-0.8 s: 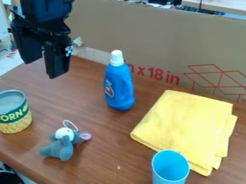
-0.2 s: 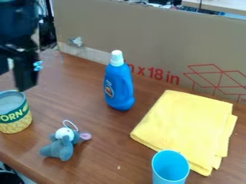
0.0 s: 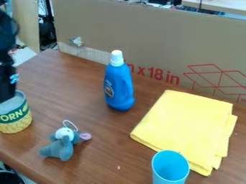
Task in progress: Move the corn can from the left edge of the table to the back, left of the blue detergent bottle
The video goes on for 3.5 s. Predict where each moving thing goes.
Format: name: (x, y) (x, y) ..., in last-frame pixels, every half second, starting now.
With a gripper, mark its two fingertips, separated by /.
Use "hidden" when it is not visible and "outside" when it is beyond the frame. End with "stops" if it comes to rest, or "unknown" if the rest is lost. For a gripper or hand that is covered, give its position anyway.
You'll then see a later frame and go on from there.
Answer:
yellow and green corn can: (13, 112) (13, 112) (13, 112) (13, 112) (32, 95) (52, 76) (53, 70) (54, 70)
black robot gripper: (0, 85)/(3, 100) outside outside (0, 115)/(0, 126) (14, 100)/(23, 109) (29, 81)/(47, 87) (24, 70)/(44, 76) (9, 67)/(33, 73)

